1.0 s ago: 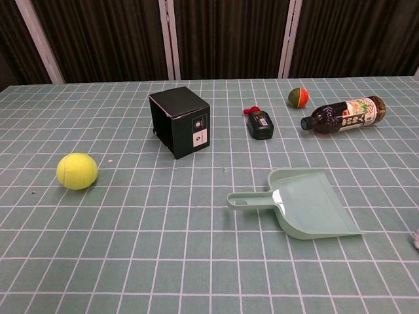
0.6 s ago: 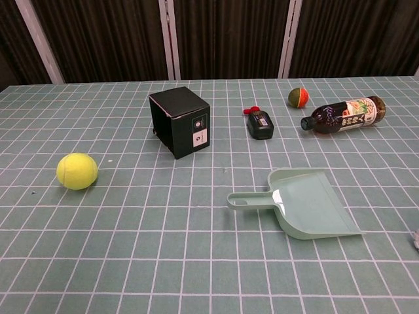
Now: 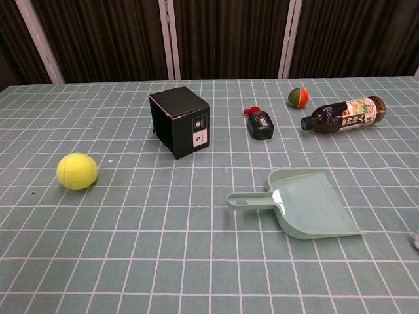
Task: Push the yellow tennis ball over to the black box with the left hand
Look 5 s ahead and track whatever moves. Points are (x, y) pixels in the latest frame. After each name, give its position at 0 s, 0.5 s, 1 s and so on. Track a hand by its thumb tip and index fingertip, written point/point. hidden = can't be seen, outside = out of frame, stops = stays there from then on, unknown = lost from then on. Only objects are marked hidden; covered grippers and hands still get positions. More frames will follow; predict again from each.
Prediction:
yellow tennis ball: (77, 171) (77, 171) (77, 171) (86, 166) (94, 160) (101, 153) (112, 144) (123, 140) (129, 135) (131, 131) (131, 131)
left robot hand: outside outside (24, 206)/(22, 202) (47, 200)/(45, 197) (64, 190)/(62, 187) (73, 180)/(71, 177) (87, 176)/(84, 173) (100, 169)/(97, 166) (108, 162)/(107, 159) (114, 163)/(117, 158) (98, 151)/(102, 146)

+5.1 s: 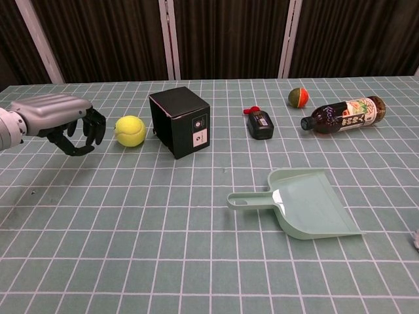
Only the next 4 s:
yellow tennis ball: (130, 131) (130, 131) (132, 131) (142, 130) (156, 132) (173, 131) (181, 129) stops
left robot hand: (94, 148)/(98, 143) (83, 143)/(85, 138) (101, 147)/(103, 142) (115, 148)/(118, 143) (128, 156)/(134, 150) (138, 160)/(156, 140) (140, 165)/(167, 132) (85, 176)/(119, 118) (7, 188)/(46, 101)

